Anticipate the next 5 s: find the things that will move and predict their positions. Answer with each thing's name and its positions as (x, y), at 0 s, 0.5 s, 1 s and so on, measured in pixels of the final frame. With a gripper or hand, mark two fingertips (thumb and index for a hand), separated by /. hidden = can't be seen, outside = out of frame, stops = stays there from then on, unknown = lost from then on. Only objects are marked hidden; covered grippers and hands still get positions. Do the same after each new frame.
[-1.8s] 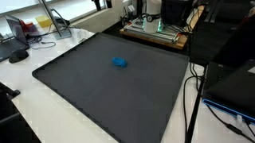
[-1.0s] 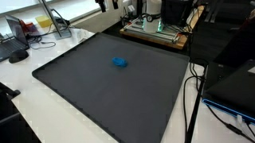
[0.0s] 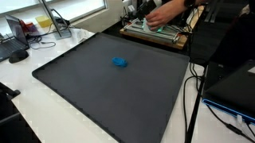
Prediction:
teal spoon with black handle: (147, 14) (143, 11) (138, 7) (134, 4) (134, 3) (124, 10) (114, 19) (113, 33) (115, 38) (118, 44) (119, 50)
human hand: (149, 17)/(145, 18) (142, 11)/(139, 13) (135, 5)/(133, 8) (143, 7)/(140, 11) (207, 39)/(202, 42) outside outside outside outside outside outside
gripper: outside outside outside outside outside outside (108, 12)/(113, 10) (108, 26)/(110, 27) (108, 29)/(110, 29) (113, 35)/(116, 37) (113, 43)/(115, 45)

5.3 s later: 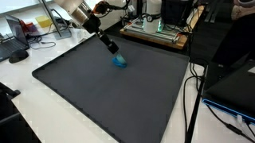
human hand: outside (236, 6)/(233, 10) (236, 7)/(233, 13) (237, 8)/(234, 15) (237, 9)/(234, 16) (236, 10)/(234, 17) (234, 11)/(233, 18) (232, 12)/(232, 19) (230, 13)/(230, 20) (228, 14)/(227, 21) (227, 12)/(226, 20)
gripper: (112, 46)/(114, 49) (112, 48)/(113, 52) (111, 49)/(111, 53) (111, 50)/(111, 54) (111, 50)/(110, 54) (110, 51)/(110, 55) (110, 51)/(109, 55) stops

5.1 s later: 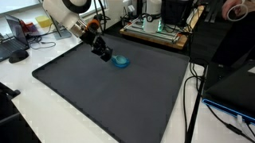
teal spoon with black handle: (114, 58) (114, 57) (115, 56) (116, 55) (114, 53) (111, 51) (110, 51) (110, 53) (112, 54) (113, 54) (115, 52)
gripper: (109, 52)/(108, 56) (109, 51)/(108, 56) (110, 49)/(110, 54) (112, 47)/(113, 51) (111, 44)/(113, 48) (107, 42)/(109, 45) (108, 43)/(111, 45) (110, 44)/(113, 48) (114, 45)/(118, 49) (113, 45)/(118, 49) (116, 43)/(122, 48)

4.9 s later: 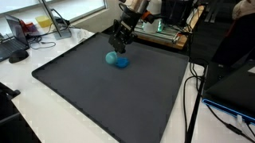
teal spoon with black handle: (114, 52) (118, 51) (118, 54) (115, 57) (114, 58) (115, 57) (115, 57) (118, 58) stops
gripper: (116, 43)/(121, 48) (120, 42)/(126, 48) (120, 46)/(125, 53) (118, 51)/(123, 58) (119, 52)/(123, 60) (120, 51)/(124, 59) (120, 51)/(124, 59) (121, 52)/(126, 59) (121, 53)/(127, 59) (121, 54)/(127, 60) (117, 50)/(124, 55)

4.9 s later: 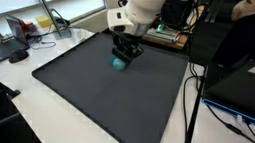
teal spoon with black handle: (120, 60) (117, 52) (114, 46) (111, 45) (110, 46) (107, 48) (105, 50) (104, 51) (103, 51) (101, 50) (105, 49)
gripper: (119, 53)/(126, 58) (113, 43)/(120, 46) (108, 36)/(116, 38) (106, 36)/(113, 37) (104, 39)/(111, 39) (100, 41)/(105, 40) (98, 45)/(102, 43) (98, 47)/(102, 44) (96, 47)/(99, 44) (96, 47)/(99, 43) (99, 45)/(104, 42)

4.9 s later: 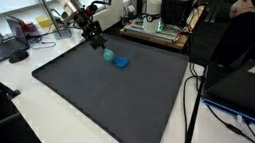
teal spoon with black handle: (104, 49) (108, 47) (112, 46) (115, 47) (120, 49) (122, 50) (123, 47) (124, 41) (121, 46) (117, 53) (113, 59)
gripper: (98, 45)/(103, 42) (103, 42)/(109, 39) (107, 40)/(113, 39) (111, 41)/(118, 40) (116, 43)/(123, 43) (119, 43)/(126, 44) (121, 39)/(128, 41) (121, 30)/(129, 33) (114, 38)/(121, 41) (107, 46)/(114, 49) (105, 52)/(111, 55)

